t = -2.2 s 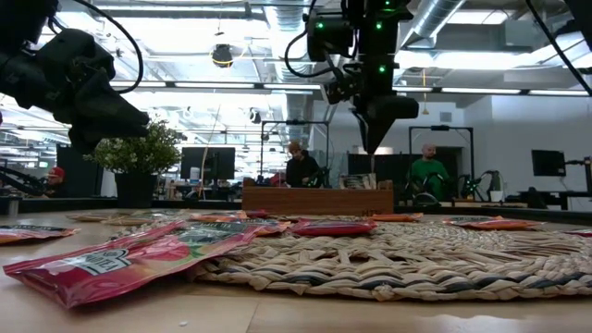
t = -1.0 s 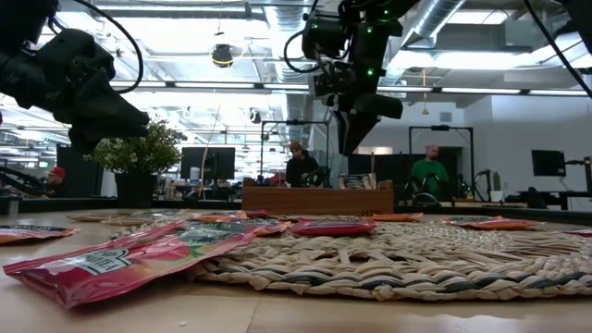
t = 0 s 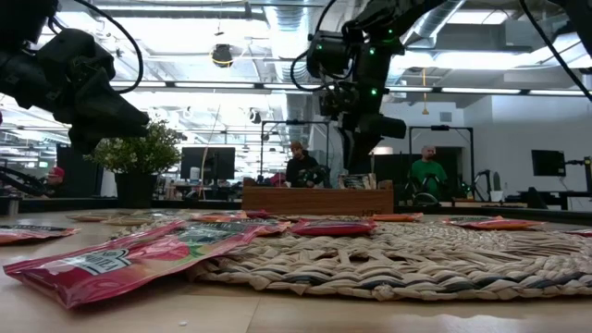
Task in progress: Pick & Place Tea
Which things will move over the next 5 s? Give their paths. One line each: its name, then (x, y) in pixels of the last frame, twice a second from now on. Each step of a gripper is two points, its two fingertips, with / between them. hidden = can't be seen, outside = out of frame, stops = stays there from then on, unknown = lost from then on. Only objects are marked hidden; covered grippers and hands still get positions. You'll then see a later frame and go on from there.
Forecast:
robot's left gripper: (148, 134)/(147, 124) (148, 134)/(147, 124) (148, 134)/(147, 124) (148, 134)/(147, 124) (148, 134)/(147, 124) (148, 134)/(147, 124) (148, 130)/(147, 120) (143, 144)/(140, 135) (153, 138)/(150, 130) (148, 148)/(145, 141) (125, 178)/(126, 176)
robot's right gripper: (350, 171)/(347, 169) (349, 173)/(346, 171) (349, 173)/(346, 171) (355, 193)/(353, 192) (344, 178)/(344, 178) (330, 116)/(330, 116) (345, 78)/(345, 78) (367, 55)/(367, 55) (403, 45)/(403, 45) (437, 57)/(437, 57) (436, 68)/(436, 68)

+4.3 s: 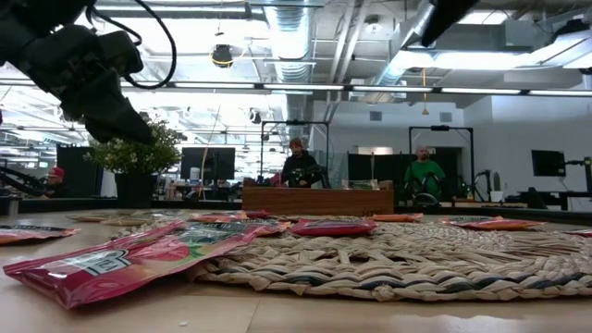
tan tea packet: (96, 217) (96, 217) (96, 217) (96, 217) (98, 214) (101, 212) (142, 184) (258, 72) (293, 52) (295, 58) (296, 60)
robot's left gripper: (155, 141)/(152, 133) (133, 166)/(133, 163) (105, 195)/(105, 194) (103, 200)/(103, 200) (102, 221)/(102, 222) (110, 223)/(110, 223) (145, 186)/(145, 186) (276, 64)/(276, 64) (292, 54)/(292, 54) (295, 61)/(295, 61) (295, 61)/(295, 61)
robot's right gripper: (425, 48)/(425, 48) (436, 67)/(436, 67) (440, 71)/(440, 71) (441, 72)/(441, 72) (442, 70)/(442, 70) (442, 70)/(442, 70) (440, 66)/(440, 66) (387, 33)/(387, 33) (339, 32)/(340, 46) (306, 41)/(310, 57) (295, 45)/(299, 59)

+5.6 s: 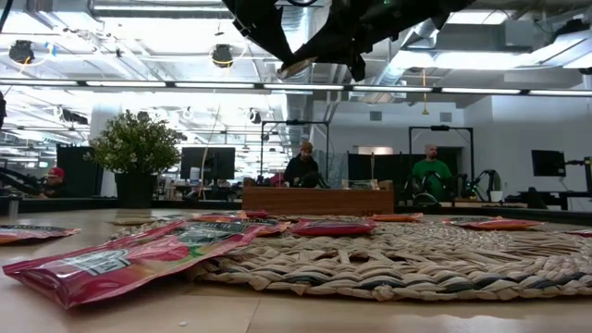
tan tea packet: (298, 67) (302, 71) (328, 115) (353, 135) (359, 150) (359, 168) (360, 172) stops
robot's left gripper: (295, 66)/(295, 66) (297, 71)/(297, 71) (263, 74)/(265, 76) (228, 98)/(231, 99) (204, 107)/(209, 102) (188, 104)/(192, 97) (181, 88)/(184, 77) stops
robot's right gripper: (299, 56)/(299, 58) (303, 66)/(303, 66) (323, 100)/(323, 100) (351, 126)/(351, 126) (363, 131)/(363, 131) (355, 153)/(355, 153) (360, 157)/(360, 157) (362, 157)/(362, 157) (358, 157)/(358, 157) (358, 157)/(358, 157) (357, 159)/(361, 162)

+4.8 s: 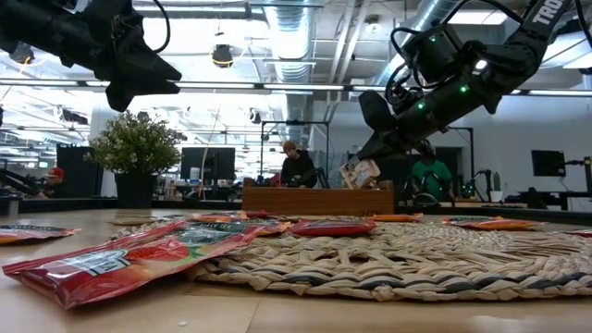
tan tea packet: (360, 173) (360, 182) (360, 185) (360, 186) (361, 185) (362, 185) (362, 183) (360, 188) stops
robot's right gripper: (358, 158)/(359, 158) (356, 159)/(362, 162) (357, 160)/(362, 163) (358, 164)/(358, 164) (361, 164)/(361, 164) (364, 164)/(364, 164) (364, 162)/(364, 162) (359, 159)/(365, 161) (352, 156)/(357, 159) (353, 158)/(357, 160) (342, 175)/(346, 177)

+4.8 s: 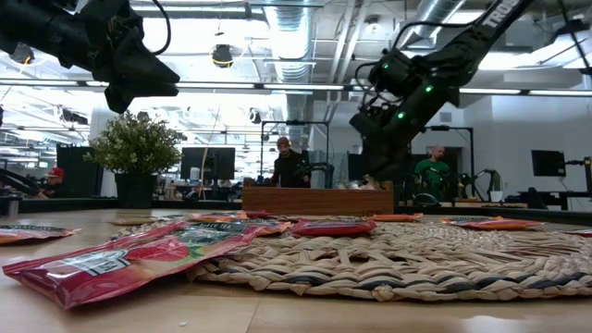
robot's right gripper: (352, 178)/(355, 180) (348, 178)/(352, 179) (354, 173)/(357, 174) (359, 173)/(362, 173) (368, 178)/(373, 179) (376, 182)/(380, 183) (384, 161)/(388, 162) (370, 162)/(373, 162) (372, 170)/(376, 173) (371, 177)/(375, 181) (366, 173)/(369, 177)

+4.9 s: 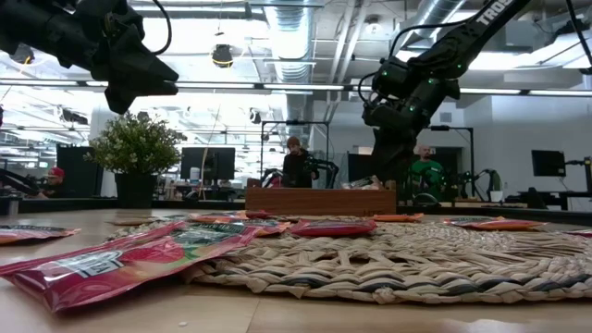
tan tea packet: (364, 193) (364, 193) (364, 193) (364, 193) (365, 192) (365, 185) (366, 178) (366, 161) (368, 166) (369, 176) (368, 187)
robot's right gripper: (366, 173)/(370, 177) (370, 176)/(372, 179) (370, 176)/(373, 180) (369, 175)/(371, 178) (367, 177)/(368, 177) (363, 166)/(363, 166) (369, 165)/(369, 165) (373, 137)/(373, 137) (374, 143)/(374, 143) (374, 164)/(374, 164) (373, 172)/(373, 172)

